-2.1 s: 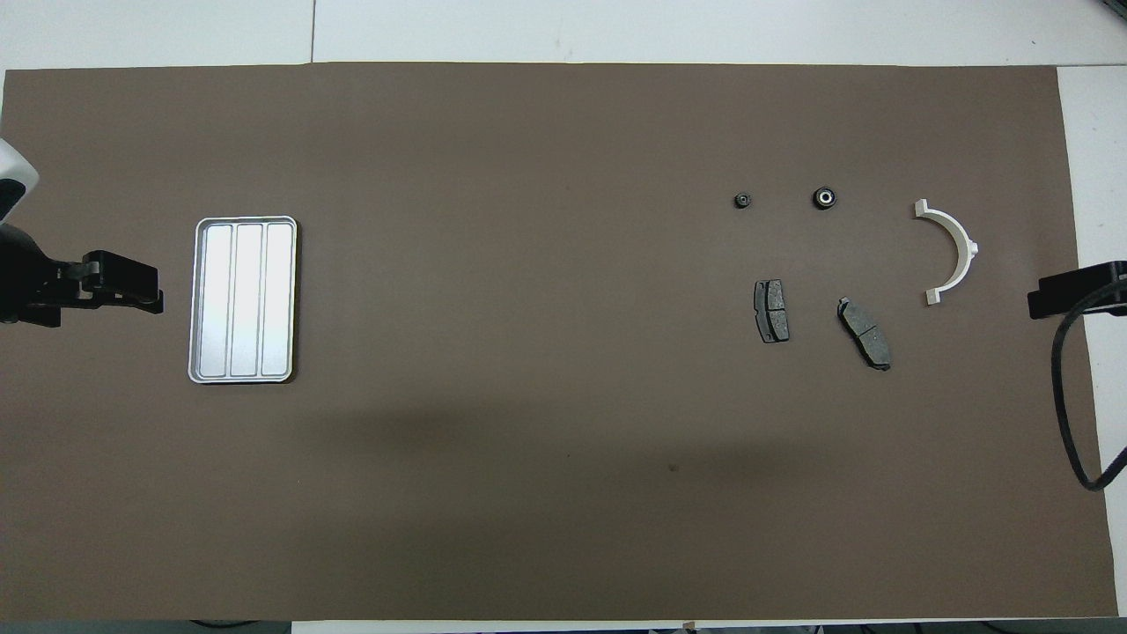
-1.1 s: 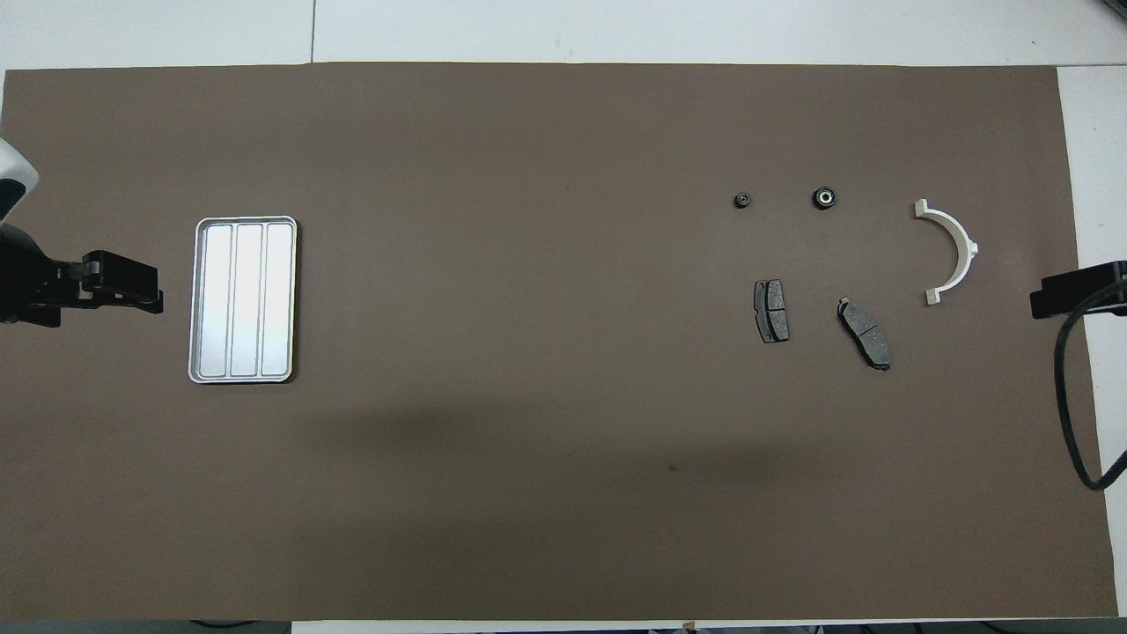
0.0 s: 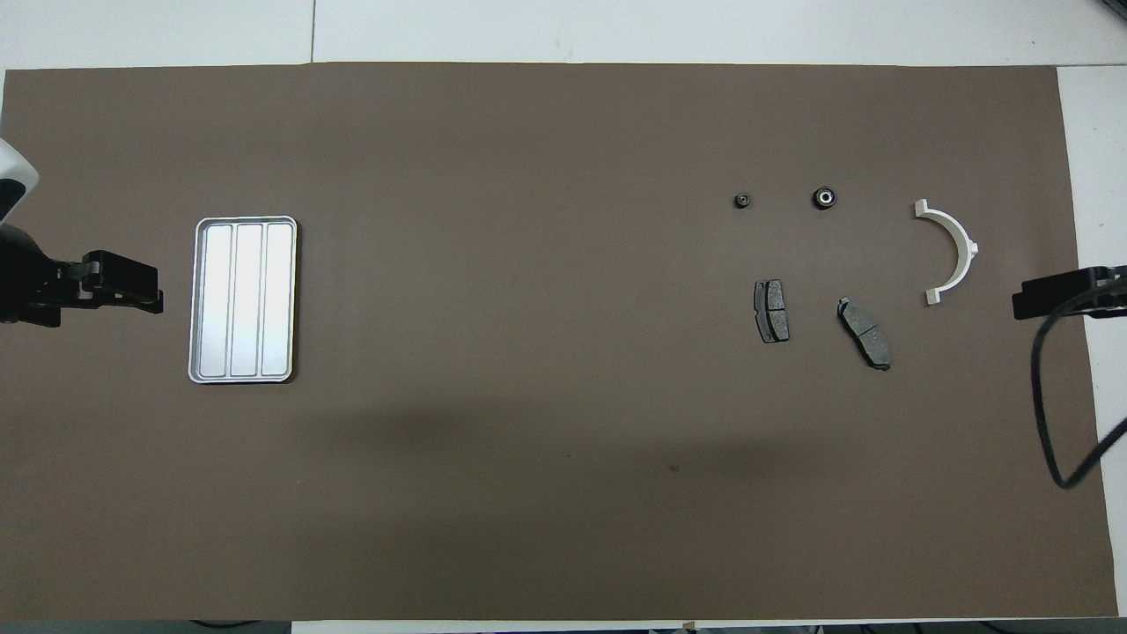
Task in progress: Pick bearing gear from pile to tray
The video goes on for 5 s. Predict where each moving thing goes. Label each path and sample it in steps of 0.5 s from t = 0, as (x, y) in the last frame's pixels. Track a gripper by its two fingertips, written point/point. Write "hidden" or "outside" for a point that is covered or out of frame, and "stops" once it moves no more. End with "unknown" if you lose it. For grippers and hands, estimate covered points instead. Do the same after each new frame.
robot's right gripper: outside/(1021, 306) (948, 251)/(864, 249) (846, 226)/(776, 219) (810, 217)/(745, 210) (788, 199)/(729, 189) (791, 206)/(733, 194) (777, 210)/(724, 199) (773, 211)/(721, 200) (766, 208)/(724, 199) (757, 203)/(735, 198) (754, 202)/(740, 199)

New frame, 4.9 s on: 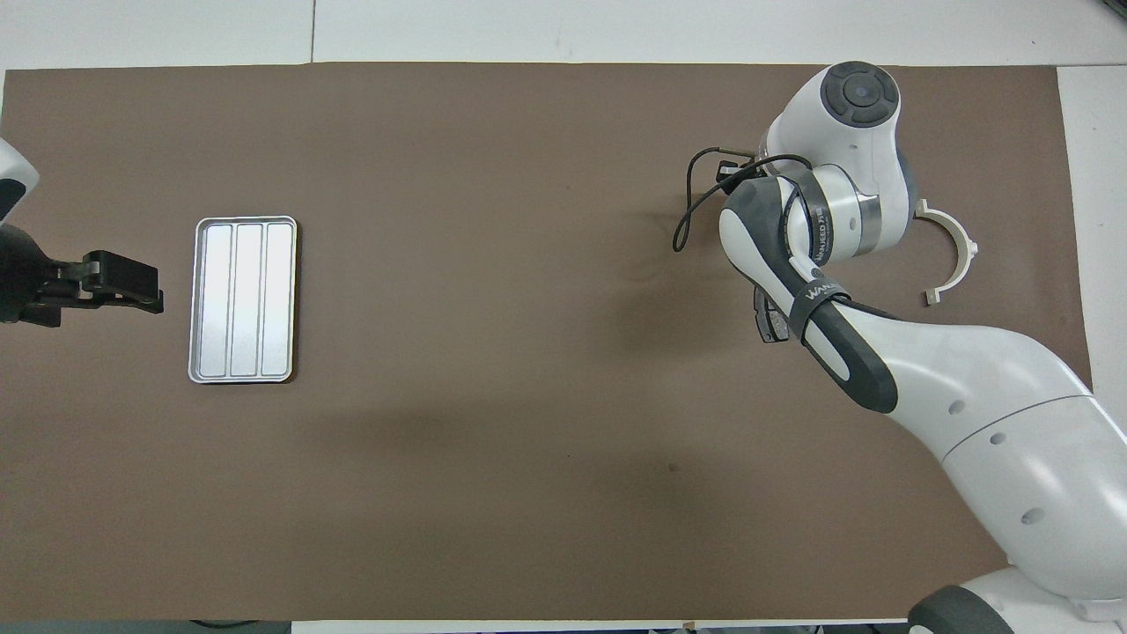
robot's left gripper: (151, 300)/(54, 314) (151, 300)/(54, 314) (151, 300)/(54, 314) (151, 300)/(54, 314) (151, 300)/(54, 314) (151, 300)/(54, 314) (151, 300)/(54, 314) (152, 300)/(54, 314) (168, 285)/(73, 306) (405, 247)/(334, 279) (519, 258)/(463, 286)
robot's right gripper: (754, 202)/(740, 198) (769, 204)/(753, 200) (663, 234)/(645, 227) (530, 278)/(514, 268) (511, 288)/(498, 279) (511, 289)/(498, 281) (511, 289)/(493, 278) (632, 231)/(573, 203) (847, 157)/(774, 150) (881, 165)/(816, 158) (866, 178)/(805, 170)

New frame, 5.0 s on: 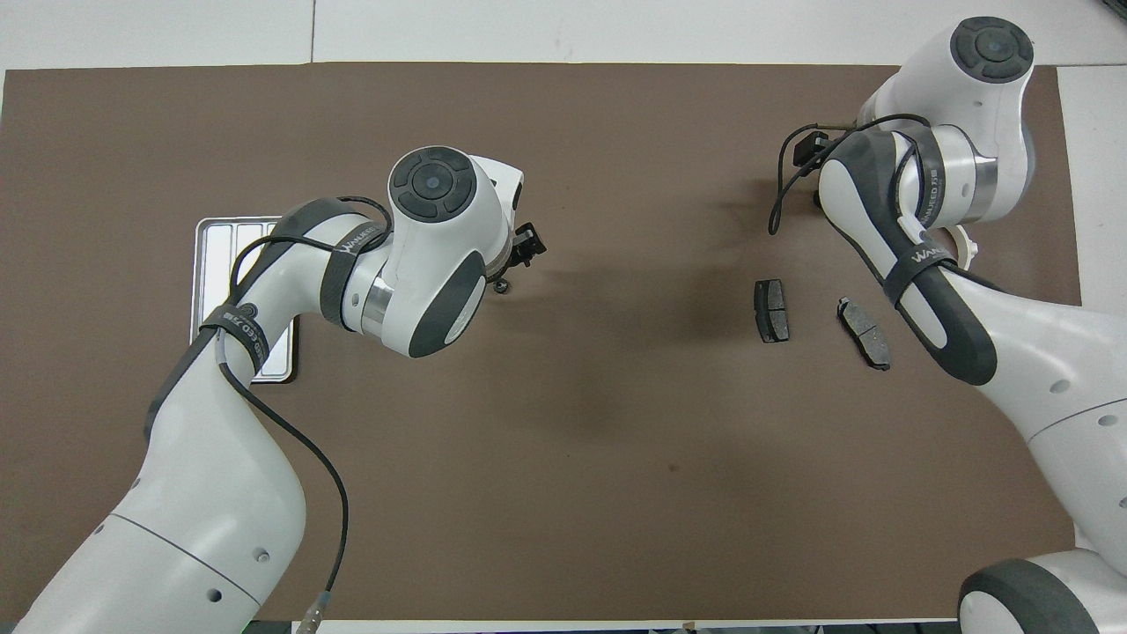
small black bearing gear: (502, 285) (502, 285) (502, 285) hidden (292, 275) (255, 321) (237, 347) stops
robot's left gripper: (519, 258)/(463, 286) (525, 271)/(472, 298) (517, 269)/(475, 291) (503, 279)/(489, 287) (365, 262)/(349, 268) (229, 320)/(212, 322) (235, 351)/(219, 354) (242, 336)/(227, 341) (247, 338)/(232, 342) (261, 322)/(202, 338) (292, 281)/(229, 298)
robot's right gripper: (867, 177)/(805, 169) (859, 203)/(800, 196) (850, 204)/(802, 198) (836, 200)/(812, 196) (836, 201)/(815, 198) (821, 205)/(792, 205) (605, 276)/(577, 264) (505, 304)/(484, 291) (504, 302)/(486, 290) (505, 300)/(483, 287) (572, 250)/(516, 218)

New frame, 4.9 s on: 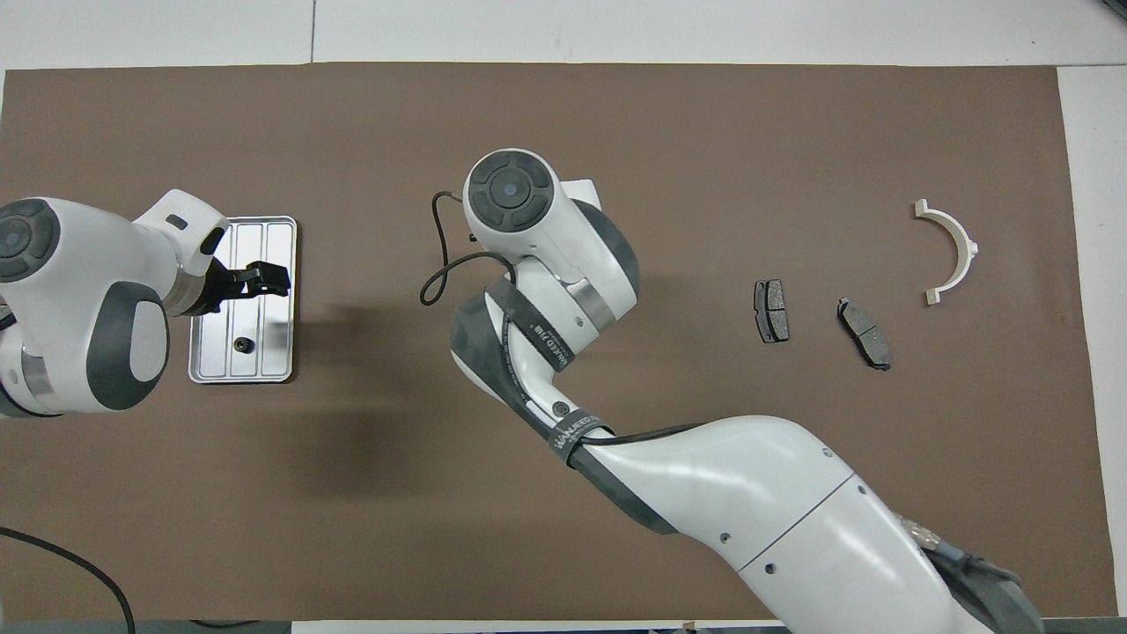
larger black bearing gear: hidden (493, 296) (493, 296) hidden hidden hidden hidden (242, 283) stops
robot's left gripper: (277, 287)/(214, 303) (420, 253)/(359, 279) (514, 277)/(459, 300) (517, 285)/(464, 306) (499, 284)/(478, 293) (353, 257)/(329, 265) (241, 276)/(217, 282) (246, 275)/(223, 280) (252, 273)/(230, 278) (262, 267)/(207, 280) (160, 250)/(78, 270)
robot's right gripper: (550, 268)/(497, 235) (673, 202)/(605, 181) (794, 161)/(720, 161) (919, 166)/(839, 170) (1009, 209)/(918, 220) (1079, 265)/(977, 277) (1114, 272)/(1005, 284) (1125, 271)/(1016, 279) (1120, 270)/(1012, 277) stops

